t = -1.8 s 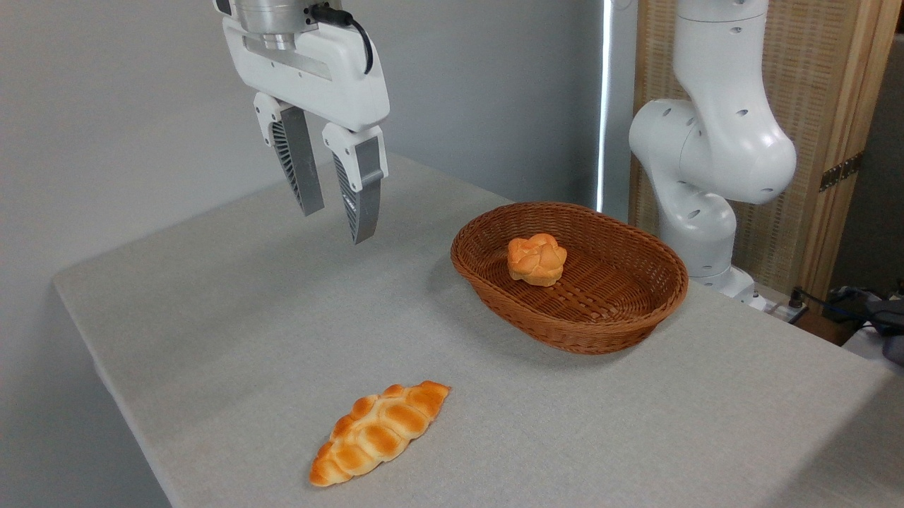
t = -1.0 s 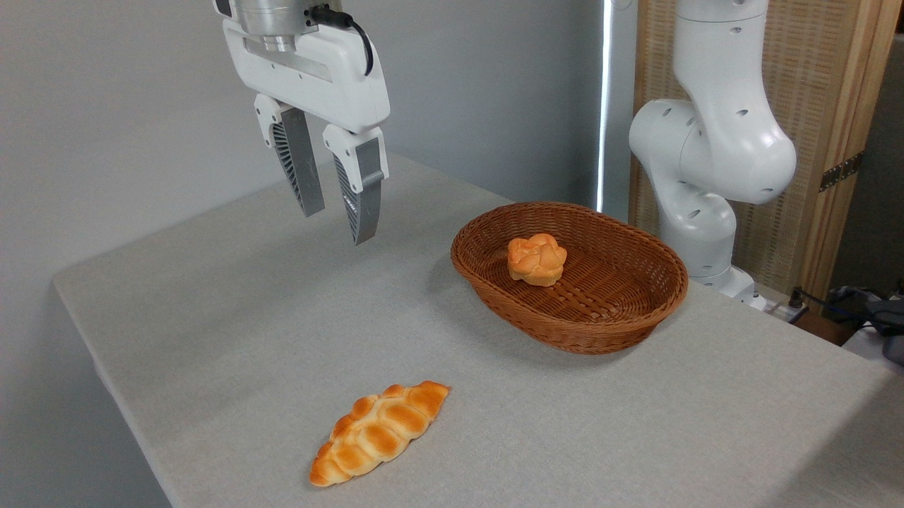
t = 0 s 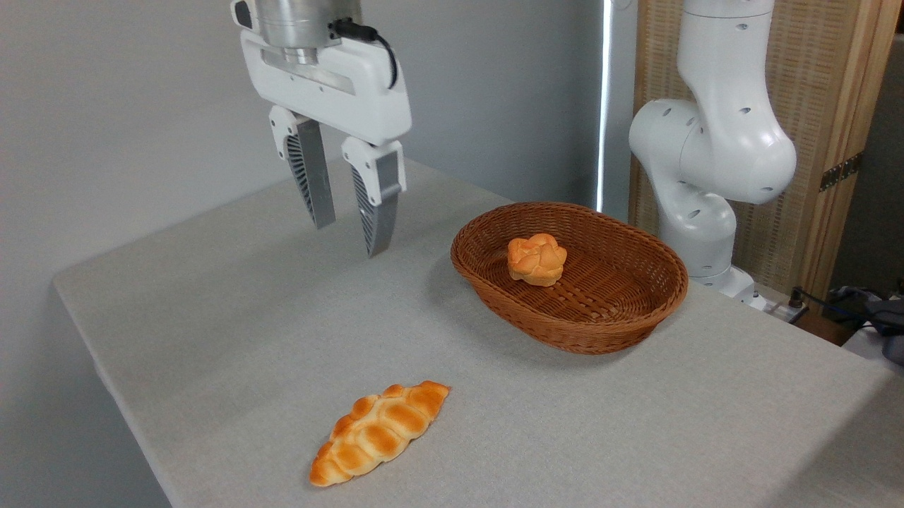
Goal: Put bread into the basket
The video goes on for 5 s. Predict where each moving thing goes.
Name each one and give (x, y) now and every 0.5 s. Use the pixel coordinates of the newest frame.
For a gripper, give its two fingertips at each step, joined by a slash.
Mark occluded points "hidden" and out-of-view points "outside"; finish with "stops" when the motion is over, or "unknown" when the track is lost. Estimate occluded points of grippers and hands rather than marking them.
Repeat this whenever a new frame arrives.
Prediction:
robot gripper: (325, 224)/(377, 254) (325, 259)/(378, 290) (326, 293)/(378, 327) (328, 313)/(379, 348) (334, 319)/(379, 354) (342, 353)/(384, 389) (350, 387)/(388, 423) (357, 409)/(390, 443) (364, 415)/(396, 450) (366, 413)/(396, 447) (368, 416)/(392, 440)

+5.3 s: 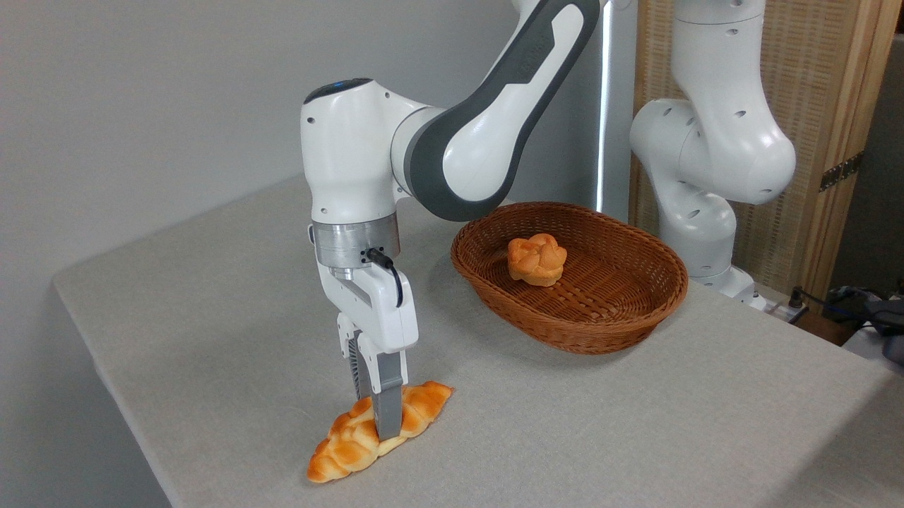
long braided bread: (377, 430) (399, 359) (472, 255) (568, 219) (592, 241) (587, 250) (593, 283) (588, 291) stops
robot gripper: (370, 419)/(390, 436) (393, 348)/(412, 363) (466, 244)/(487, 257) (560, 209)/(581, 220) (583, 234)/(603, 245) (572, 236)/(598, 250) (553, 228)/(596, 253) (499, 209)/(545, 237) (389, 195)/(439, 220) (355, 209)/(405, 236) (322, 223)/(370, 251)

